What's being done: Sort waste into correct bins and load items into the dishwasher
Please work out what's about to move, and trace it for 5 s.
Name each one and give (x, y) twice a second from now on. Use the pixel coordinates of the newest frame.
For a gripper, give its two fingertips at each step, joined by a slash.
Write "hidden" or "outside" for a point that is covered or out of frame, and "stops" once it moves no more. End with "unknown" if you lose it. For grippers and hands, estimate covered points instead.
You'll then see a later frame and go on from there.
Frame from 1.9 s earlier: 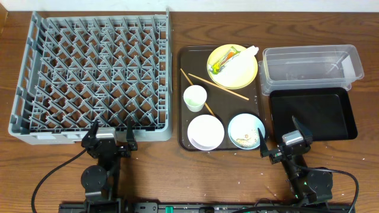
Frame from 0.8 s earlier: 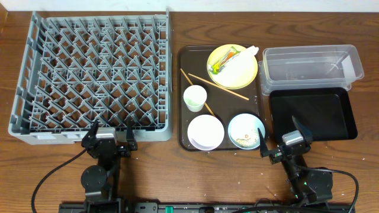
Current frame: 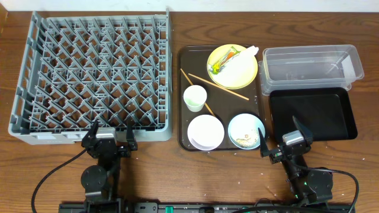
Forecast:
green and orange snack wrapper: (224, 60) (224, 60) (224, 60) (224, 60) (224, 60) (224, 60) (224, 61) (227, 66) (239, 65) (268, 55) (293, 54)
white paper napkin: (239, 63) (239, 63) (239, 63) (239, 63) (239, 63) (239, 63) (238, 63) (235, 66) (243, 65) (267, 58) (289, 59)
robot's right gripper: (260, 128)/(292, 117) (260, 128)/(292, 117) (266, 121)/(302, 111) (267, 101)/(305, 84) (244, 58)/(273, 45) (223, 45)/(246, 38) (218, 56)/(241, 65) (227, 63)/(243, 72) (234, 67)/(234, 67) (260, 36)/(260, 36) (309, 54)/(309, 54)

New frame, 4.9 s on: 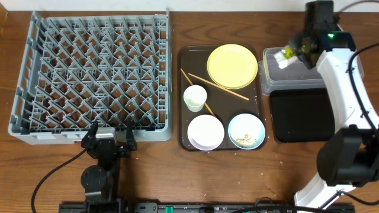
green and orange snack wrapper: (293, 51) (296, 68) (300, 82) (300, 82) (300, 82) (300, 82) (300, 82) hidden hidden (300, 82) (300, 82)
white paper napkin: (288, 57) (293, 64) (296, 69) stops
light blue bowl: (246, 131) (246, 131) (246, 131) (246, 131) (246, 131) (249, 131) (252, 132) (265, 121) (285, 102) (298, 102) (300, 101)
rice and food scraps: (246, 136) (246, 136) (246, 136) (246, 136) (246, 136) (248, 136) (252, 137) (265, 126) (284, 106) (297, 110) (298, 117)
robot's right gripper: (305, 50)/(305, 50) (303, 48)/(315, 68) (284, 44)/(302, 57) (229, 91)/(249, 93) (229, 119)/(242, 121) (230, 125)/(238, 126) (236, 133)/(236, 133) (238, 130)/(238, 130) (268, 98)/(268, 98) (287, 97)/(287, 97) (295, 98)/(295, 98)

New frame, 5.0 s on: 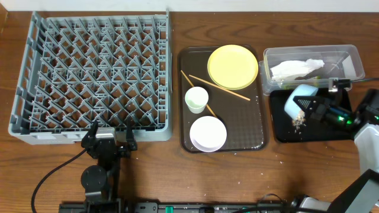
light blue bowl: (300, 101) (306, 95) (310, 95) (313, 94) (311, 94) (287, 94) (259, 100) (248, 112) (247, 120) stops
robot's right gripper: (295, 98)/(295, 98) (302, 93)/(302, 93) (310, 91)/(310, 91) (314, 91)/(314, 91) (317, 89)/(317, 89) (272, 87)/(272, 87) (227, 97)/(227, 97) (232, 115)/(232, 115) (230, 125)/(231, 125) (220, 109)/(226, 109) (206, 89)/(216, 89)

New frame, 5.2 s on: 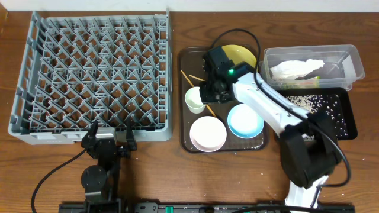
white cup: (197, 99) (204, 95) (226, 66) (220, 69) (216, 68) (213, 66) (202, 70) (190, 76) (178, 82) (169, 91) (168, 93)
robot's left gripper: (97, 125)/(126, 121) (97, 125)/(126, 121) (97, 125)/(126, 121) (138, 119)/(163, 135) (143, 119)/(165, 141) (135, 98)/(154, 108) (150, 81)/(150, 74) (162, 94)/(159, 83) (164, 96)/(161, 85) stops
robot's right gripper: (203, 97)/(212, 97) (214, 93)/(214, 93) (235, 67)/(235, 67) (230, 69)/(230, 69) (227, 68)/(227, 68) (223, 65)/(223, 65) (220, 57)/(220, 57) (192, 61)/(192, 61) (177, 80)/(177, 80) (168, 90)/(168, 90) (168, 91)/(168, 91)

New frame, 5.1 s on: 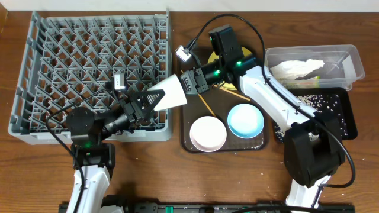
white cup: (168, 93) (159, 88) (142, 81) (126, 75) (133, 91) (146, 111) hidden hidden hidden hidden hidden
robot's left gripper: (163, 94)/(161, 86) (154, 90)/(152, 82) (138, 91)/(137, 80) (111, 90)/(119, 76) (128, 108)/(144, 98) (133, 120)/(149, 111) (129, 122)/(155, 109) (144, 101)/(174, 93) (178, 111)/(203, 118) (184, 124)/(200, 130) (191, 129)/(192, 129)
robot's right gripper: (168, 92)/(168, 91) (177, 77)/(184, 73) (216, 54)/(228, 56) (215, 63)/(237, 60) (219, 70)/(243, 68) (220, 72)/(244, 69) (220, 72)/(245, 70) (230, 66)/(255, 64) (257, 59)/(285, 59) (257, 62)/(285, 63) (258, 62)/(287, 63)

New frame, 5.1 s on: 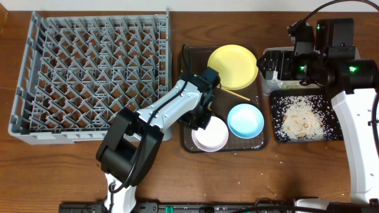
pale pink bowl: (210, 134) (212, 119) (172, 71) (139, 34) (134, 40) (134, 45) (132, 45) (133, 46) (133, 46) (140, 49) (143, 50)
robot's left gripper: (191, 129)/(192, 129) (190, 113)/(191, 113) (160, 70)/(161, 70) (120, 38)/(121, 37) (124, 44)/(125, 43) (123, 46)/(124, 46) (122, 44)/(123, 44) (124, 45)/(125, 45) (127, 45)/(127, 45) (138, 45)/(140, 45) (144, 45)/(151, 46)

